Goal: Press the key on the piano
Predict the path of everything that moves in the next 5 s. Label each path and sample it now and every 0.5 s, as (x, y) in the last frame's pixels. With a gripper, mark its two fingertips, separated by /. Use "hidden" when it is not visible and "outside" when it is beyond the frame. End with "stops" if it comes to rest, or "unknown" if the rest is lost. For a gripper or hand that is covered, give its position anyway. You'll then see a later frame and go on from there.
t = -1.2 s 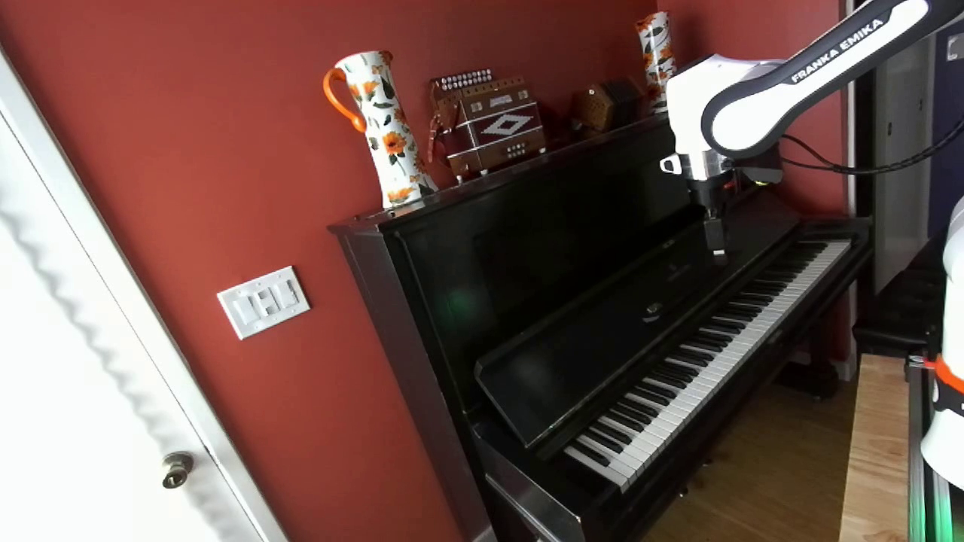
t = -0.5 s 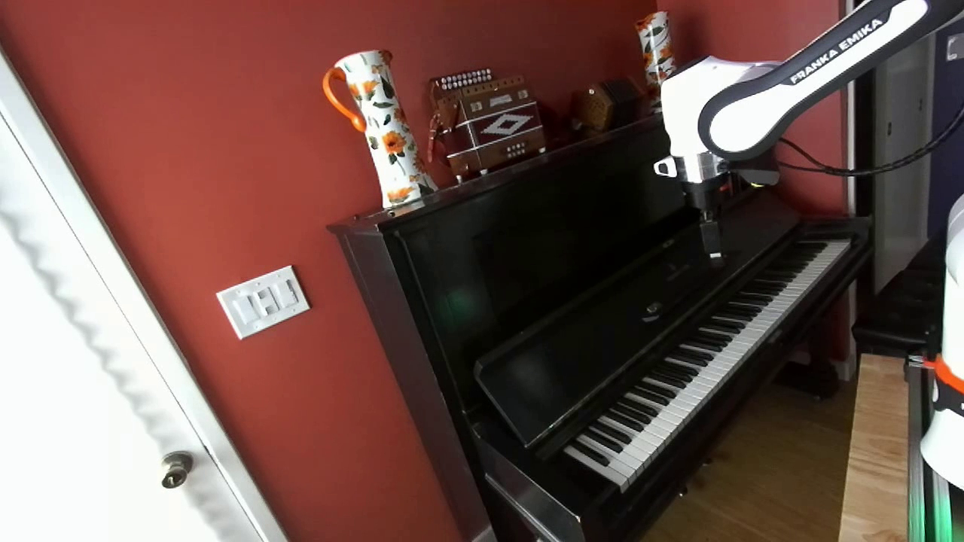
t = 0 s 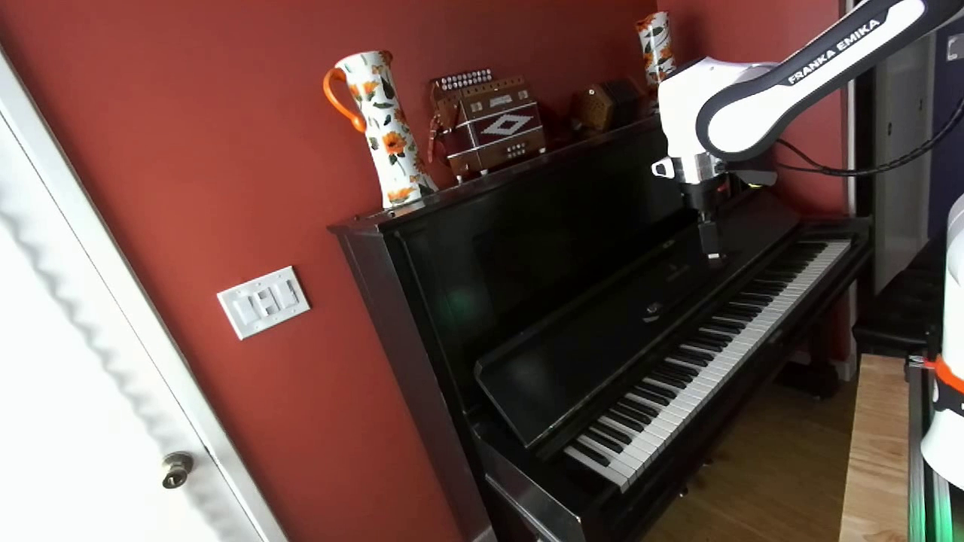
gripper: (716, 243)/(717, 266) (704, 255)/(709, 277) (655, 322)/(666, 347) (635, 346)/(645, 373) (620, 374)/(625, 405) (622, 428)/(620, 448) (623, 451)/(623, 451) (614, 464)/(614, 464) (617, 471)/(617, 471) stops

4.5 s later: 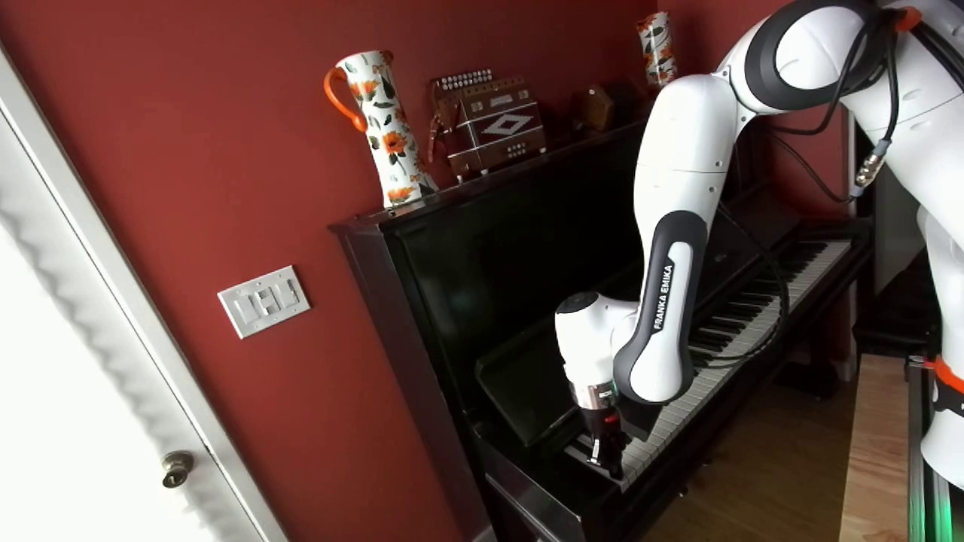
gripper: (617, 475)/(617, 475) (616, 477)/(616, 478) (617, 481)/(617, 481) (617, 481)/(617, 482) (617, 481)/(617, 482) (615, 479)/(615, 479) (603, 462)/(603, 463) (600, 445)/(593, 454) (605, 415)/(588, 440) (604, 385)/(588, 413) (607, 363)/(594, 390)

